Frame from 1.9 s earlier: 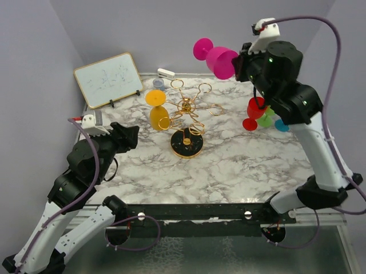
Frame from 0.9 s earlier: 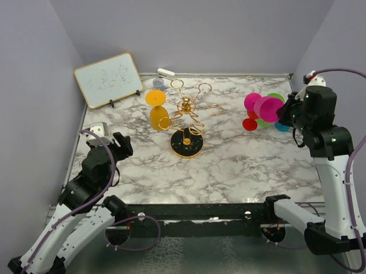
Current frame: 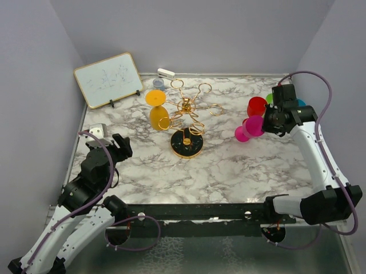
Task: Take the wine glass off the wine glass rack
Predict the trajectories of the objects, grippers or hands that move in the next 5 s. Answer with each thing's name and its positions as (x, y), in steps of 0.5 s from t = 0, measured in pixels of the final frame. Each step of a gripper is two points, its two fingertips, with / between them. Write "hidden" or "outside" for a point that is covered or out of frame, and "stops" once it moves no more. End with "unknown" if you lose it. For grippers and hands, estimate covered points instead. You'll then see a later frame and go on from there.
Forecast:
pink plastic wine glass: (250, 128) (254, 129) (256, 129) (259, 130) stops
robot's left gripper: (113, 140)/(127, 138) (113, 141)/(128, 138) (115, 141)/(130, 138) (116, 141)/(131, 138) (116, 140)/(130, 136) (144, 26)/(165, 19) (105, 91)/(105, 80) (121, 90)/(125, 83) (139, 96)/(144, 89) (147, 97)/(150, 91) (150, 95)/(151, 93)
robot's right gripper: (264, 130)/(265, 130) (266, 129)/(266, 129) (270, 132)/(271, 133) (263, 127)/(279, 135) (265, 94)/(268, 95) (244, 93)/(248, 92) (239, 94)/(243, 92) (219, 95)/(223, 93) (219, 94)/(223, 92) (219, 96)/(223, 95) (220, 96)/(224, 95)

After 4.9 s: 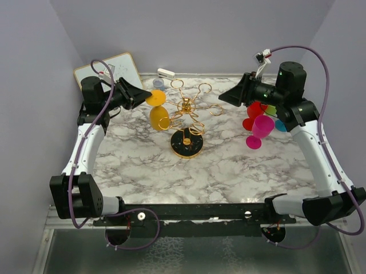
yellow plastic wine glass: (158, 111) (157, 110) (155, 108) (156, 107) (164, 106) (170, 92) (184, 75) (203, 69) (221, 76) (221, 75) (224, 77)
robot's left gripper: (149, 95)/(151, 93) (150, 94)/(151, 93) (150, 92)/(150, 92) (151, 91)/(151, 91) (160, 90)/(160, 89) (159, 79)/(159, 79) (150, 59)/(150, 59) (206, 66)/(206, 66) (221, 75)/(221, 76) (222, 75)/(222, 76) (223, 78)/(224, 78)
robot's right gripper: (219, 97)/(224, 95) (220, 97)/(225, 96) (221, 97)/(226, 96) (222, 99)/(227, 97) (222, 99)/(227, 97) (222, 99)/(227, 97) (220, 98)/(223, 94) (225, 101)/(227, 93) (230, 105)/(233, 95) (231, 103)/(234, 95) (232, 102)/(235, 96)

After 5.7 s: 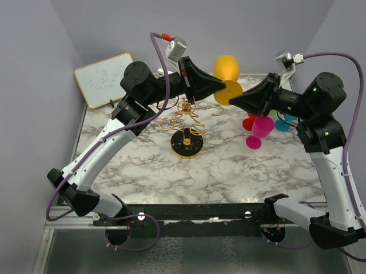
yellow plastic wine glass: (228, 79) (242, 74) (251, 64) (263, 55) (258, 57) (243, 58) (208, 55) (181, 79) (183, 90) (187, 95) (202, 89)
robot's left gripper: (225, 83)/(225, 83) (201, 76)/(214, 81) (219, 96)/(227, 93) (222, 95)/(229, 88) (228, 88)/(233, 80) (232, 86)/(233, 86) (184, 67)/(185, 67) (149, 87)/(150, 87) (151, 95)/(151, 95) (157, 96)/(157, 96) (159, 94)/(162, 95)
robot's right gripper: (231, 98)/(231, 97) (237, 103)/(237, 103) (237, 94)/(238, 94) (245, 88)/(246, 87) (241, 90)/(242, 89) (240, 91)/(242, 89) (235, 97)/(243, 90) (228, 65)/(230, 63) (210, 88)/(215, 77) (204, 93)/(209, 84) (207, 88)/(207, 87)

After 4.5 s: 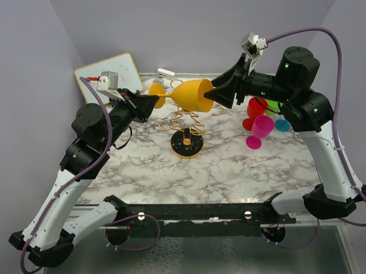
pink plastic wine glass: (261, 130) (261, 130) (261, 130) (261, 130) (261, 130) (261, 130) (256, 127) stops
yellow plastic wine glass: (187, 95) (203, 89) (235, 72) (236, 49) (284, 66) (291, 108) (288, 130) (281, 127) (277, 125) stops
robot's left gripper: (157, 96)/(157, 96) (159, 94)/(161, 95) (135, 99)/(153, 98) (116, 125)/(134, 121) (117, 140)/(135, 136) (120, 142)/(137, 139) (121, 143)/(138, 141) stops
robot's right gripper: (205, 93)/(209, 83) (207, 88)/(207, 87) (244, 76)/(245, 76) (253, 48)/(254, 48) (303, 81)/(304, 82) (306, 120)/(306, 120) (299, 137)/(299, 138) (293, 133)/(293, 134) (286, 129)/(286, 130) (281, 125)/(290, 134) (281, 101)/(298, 115)

